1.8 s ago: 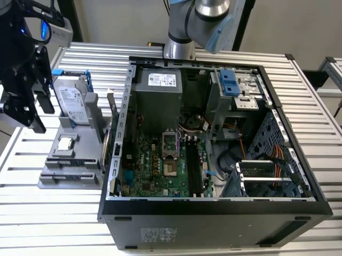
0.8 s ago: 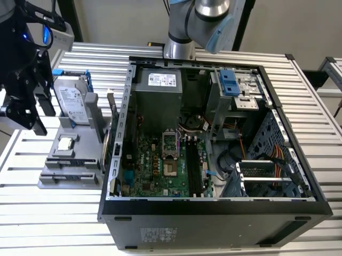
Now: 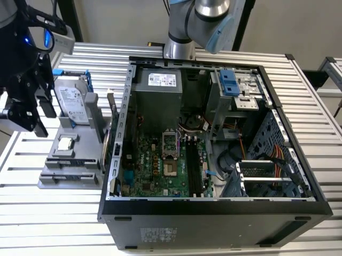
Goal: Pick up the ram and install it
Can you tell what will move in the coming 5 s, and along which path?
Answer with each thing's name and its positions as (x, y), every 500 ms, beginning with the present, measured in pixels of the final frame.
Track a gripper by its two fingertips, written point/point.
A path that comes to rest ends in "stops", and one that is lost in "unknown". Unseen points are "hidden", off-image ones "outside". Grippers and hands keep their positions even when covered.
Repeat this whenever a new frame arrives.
black robot gripper: (43, 136)/(52, 117) (43, 137)/(52, 118) (44, 139)/(53, 119) (45, 139)/(53, 120) (45, 140)/(54, 121) (46, 141)/(54, 122) (46, 143)/(55, 123) (47, 144)/(55, 124) (47, 144)/(56, 125) stops

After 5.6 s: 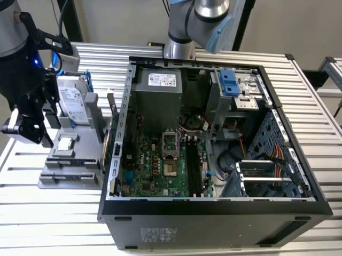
black robot gripper: (49, 147)/(57, 128) (49, 148)/(57, 129) (49, 149)/(57, 130) (50, 149)/(58, 131) (50, 150)/(58, 131) (50, 151)/(58, 132) (51, 151)/(59, 133) (51, 152)/(59, 133) (51, 153)/(59, 134) stops

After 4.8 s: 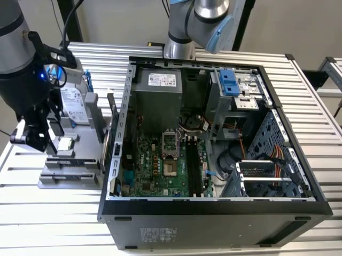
black robot gripper: (52, 154)/(60, 135) (53, 155)/(61, 136) (54, 156)/(61, 137) (54, 157)/(62, 138) (54, 157)/(62, 139) (55, 158)/(62, 140) (55, 159)/(63, 140) (56, 159)/(63, 141) (57, 160)/(64, 142) stops

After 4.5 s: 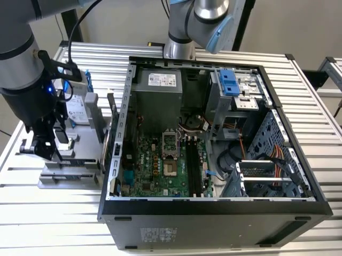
black robot gripper: (57, 161)/(64, 143) (58, 163)/(65, 144) (58, 164)/(65, 146) (59, 165)/(66, 147) (59, 166)/(66, 148) (59, 167)/(66, 150) (60, 169)/(66, 151) (60, 170)/(67, 153) (60, 171)/(67, 154) (61, 173)/(68, 155) (61, 174)/(68, 156)

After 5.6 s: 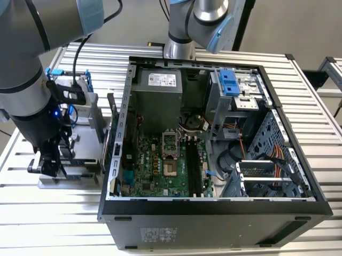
black robot gripper: (62, 176)/(69, 158) (62, 177)/(69, 159) (63, 178)/(69, 160) (63, 179)/(70, 161) (63, 180)/(70, 162) (64, 180)/(71, 163) (64, 181)/(71, 164) (64, 182)/(71, 164) stops

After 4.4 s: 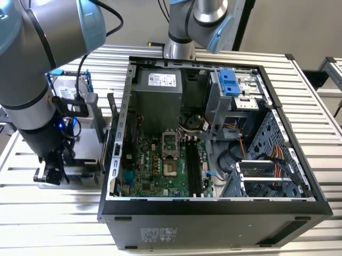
black robot gripper: (65, 183)/(72, 166) (66, 184)/(72, 167) (66, 185)/(72, 167) (66, 184)/(72, 169) (67, 180)/(70, 172) (68, 179)/(69, 175) stops

